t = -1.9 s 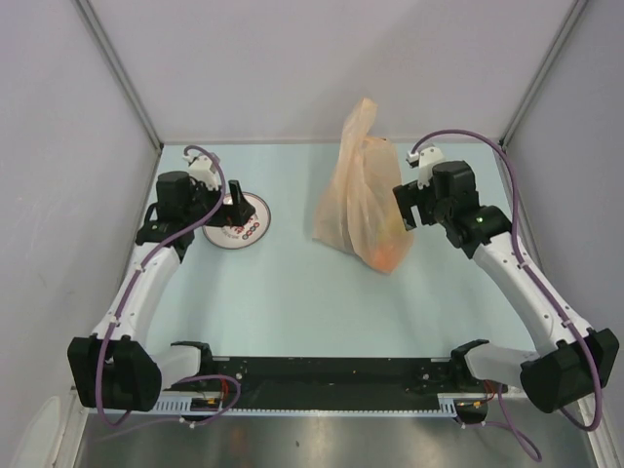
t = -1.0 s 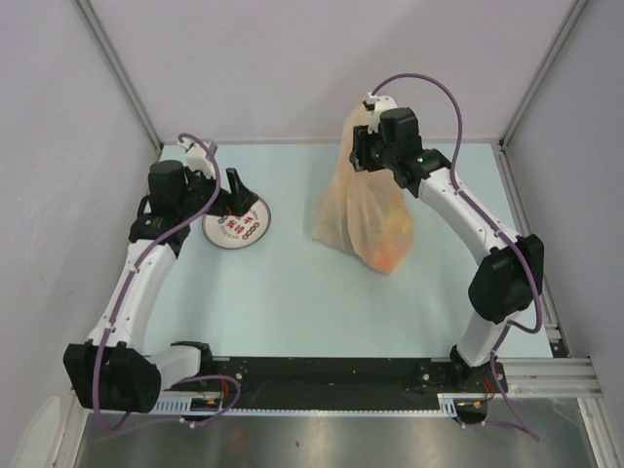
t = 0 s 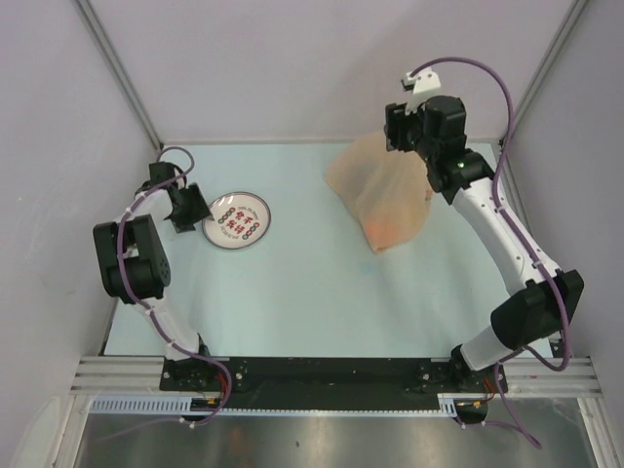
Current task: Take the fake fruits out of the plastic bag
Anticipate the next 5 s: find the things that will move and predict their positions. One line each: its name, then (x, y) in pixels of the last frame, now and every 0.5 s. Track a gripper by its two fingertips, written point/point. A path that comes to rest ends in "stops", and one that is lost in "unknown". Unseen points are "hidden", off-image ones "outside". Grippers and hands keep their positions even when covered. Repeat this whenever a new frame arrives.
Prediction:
translucent orange plastic bag: (381, 185) (381, 185) (381, 185) (381, 185) (381, 185) (353, 183) (308, 196) (301, 198) (301, 193) (294, 173) (294, 180)
white plate with red characters: (237, 220) (253, 221) (307, 290) (320, 308) stops
yellow banana bunch: hidden hidden hidden hidden hidden hidden (304, 234) (304, 234) (304, 232) (295, 218) (291, 218)
yellow bell pepper: hidden hidden hidden hidden hidden hidden (332, 192) (332, 192) (332, 189) (326, 178) (330, 195)
robot's left gripper: (195, 228)/(212, 219) (225, 230)/(225, 230) (289, 275)/(289, 275) (298, 260)/(314, 269) (315, 147)/(335, 159) (249, 136)/(275, 142) (231, 152)/(260, 157) (224, 160)/(253, 161) (249, 147)/(256, 146) (268, 96)/(268, 96) (269, 120)/(270, 121)
robot's right gripper: (387, 127)/(410, 121) (402, 131)/(426, 125) (409, 137)/(433, 132) (441, 131)/(466, 131) (425, 119)/(454, 126) (322, 119)/(322, 119) (285, 118)/(314, 107) (297, 167)/(321, 147) (316, 174)/(319, 172) (336, 99)/(351, 93) (287, 158)/(303, 147)

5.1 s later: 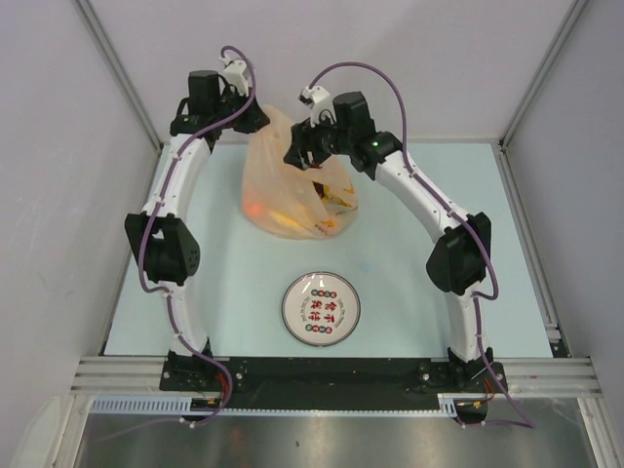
translucent orange plastic bag: (294, 181) (294, 181) (294, 181) (298, 180) (304, 176) (309, 174) (308, 174) (306, 156) (310, 129) (321, 158) (316, 207)
yellow banana bunch: (291, 218) (291, 218) (291, 218) (291, 218) (291, 218) (291, 218) (291, 218) hidden hidden hidden (317, 223)
yellow bell pepper: (331, 197) (331, 197) (331, 197) (332, 197) (335, 197) (335, 197) (335, 197) hidden hidden hidden (347, 216)
robot's left gripper: (269, 120)/(269, 120) (263, 113)/(264, 113) (262, 115)/(262, 115) (236, 116)/(258, 122) (313, 166)/(335, 181) (292, 164)/(317, 178) (302, 183)/(302, 183) (300, 131)/(300, 131) (266, 82)/(266, 82) (270, 65)/(270, 65) (267, 235)/(281, 243)
robot's right gripper: (286, 159)/(302, 148) (299, 179)/(311, 171) (290, 174)/(301, 166) (316, 143)/(316, 143) (334, 129)/(334, 129) (342, 123)/(342, 123) (341, 122)/(341, 122) (350, 108)/(350, 108) (363, 72)/(363, 72) (395, 68)/(395, 68) (357, 222)/(379, 206)

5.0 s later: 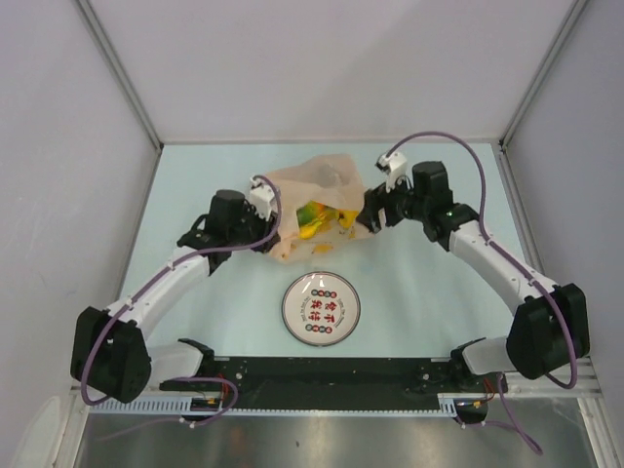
green and orange mango: (310, 214) (319, 244) (323, 256) (323, 256) (323, 254) (325, 279) (333, 293) (338, 297) (338, 301) (334, 308) (330, 311)
robot's left gripper: (270, 232)/(279, 237) (258, 211)/(284, 226) (252, 226)/(277, 234) (235, 231)/(261, 235) (234, 228)/(259, 232) (235, 223)/(259, 226) (225, 218)/(250, 222) (213, 220)/(237, 219) (214, 221)/(237, 220) (267, 248)/(281, 261) (283, 257)/(297, 270)
robot's right gripper: (358, 217)/(378, 202) (347, 217)/(359, 199) (322, 263)/(327, 247) (316, 265)/(320, 243) (316, 261)/(319, 244) (319, 266)/(321, 246) (341, 324)/(346, 308) (334, 305)/(346, 292) (328, 307)/(348, 289) (335, 270)/(345, 257) (328, 238)/(336, 230)

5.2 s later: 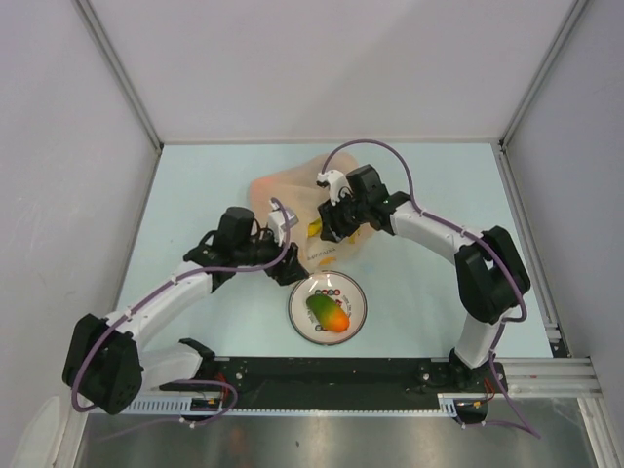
translucent orange plastic bag: (310, 211) (310, 207) (309, 203) (311, 203) (316, 203) (321, 199) stops
yellow banana bunch: (318, 224) (316, 223) (312, 220) (312, 222) (314, 242) (310, 287) (302, 304) (299, 311) (302, 312) stops
robot's left gripper: (295, 258)/(309, 274) (288, 253)/(288, 253) (287, 225)/(287, 225) (285, 224)/(285, 224) (289, 216)/(289, 216) (285, 209)/(285, 209) (280, 207)/(280, 207) (281, 217)/(281, 217) (281, 219)/(281, 219) stops
robot's right gripper: (321, 237)/(331, 228) (312, 232)/(325, 210) (307, 224)/(313, 206) (322, 233)/(323, 228) (335, 265)/(335, 260) (324, 294)/(326, 290) (302, 329)/(305, 325) (302, 323)/(307, 319) (305, 322)/(310, 318) (301, 329)/(319, 315) (294, 267)/(307, 254)

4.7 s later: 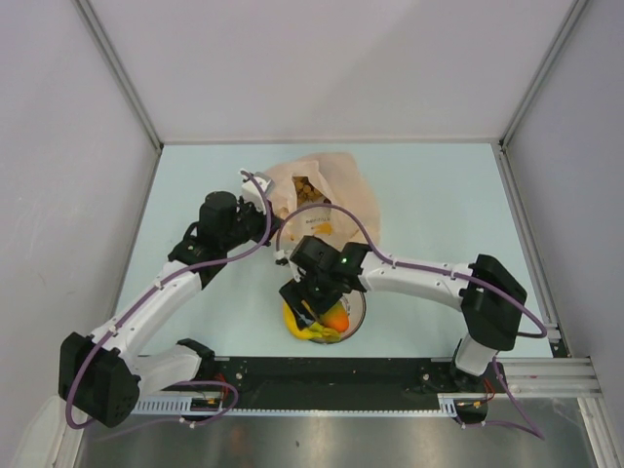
translucent orange plastic bag: (324, 200) (324, 202) (324, 203) (324, 204) (328, 199) (330, 198) (331, 197) (333, 198) stops
yellow bell pepper: hidden hidden hidden hidden (357, 207) (358, 207) (360, 207) (359, 210) (357, 217) (359, 221) (363, 209)
robot's left gripper: (283, 221)/(283, 221) (285, 222)/(285, 222) (291, 206)/(291, 206) (288, 206)/(288, 206) (301, 204)/(301, 204) (315, 205)/(315, 205) stops
robot's right gripper: (299, 327)/(317, 311) (316, 229)/(324, 222) (326, 199)/(338, 192) (320, 214)/(321, 214) (355, 198)/(368, 192) (336, 202)/(359, 189) (354, 205)/(374, 191) (362, 202)/(377, 194) (354, 210)/(374, 200) (348, 221)/(366, 208) (358, 221)/(371, 211)

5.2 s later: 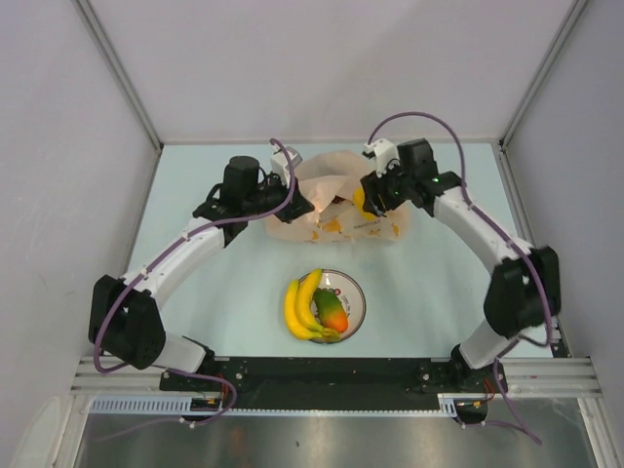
translucent orange plastic bag: (337, 199) (332, 200) (335, 201) (330, 200) (327, 198) (326, 194) (322, 192) (306, 197) (303, 204) (317, 196) (323, 196)
yellow bell pepper: (366, 202) (355, 280) (333, 283) stops
robot's left gripper: (314, 207)/(314, 207) (312, 205)/(312, 205) (298, 212)/(298, 212) (289, 215)/(289, 215) (289, 222)/(289, 222) (291, 209)/(291, 209) (276, 217)/(276, 217) (249, 228)/(249, 228) (240, 213)/(240, 213) (282, 193)/(282, 193) (286, 201)/(286, 201)
robot's right gripper: (365, 207)/(380, 196) (359, 285)/(365, 267) (338, 290)/(343, 272) (342, 284)/(351, 261) (339, 213)/(346, 206) (333, 204)/(343, 197) (343, 188)/(365, 174) (321, 211)/(337, 193) (315, 222)/(329, 206) (330, 184)/(344, 170) (334, 170)/(344, 162)

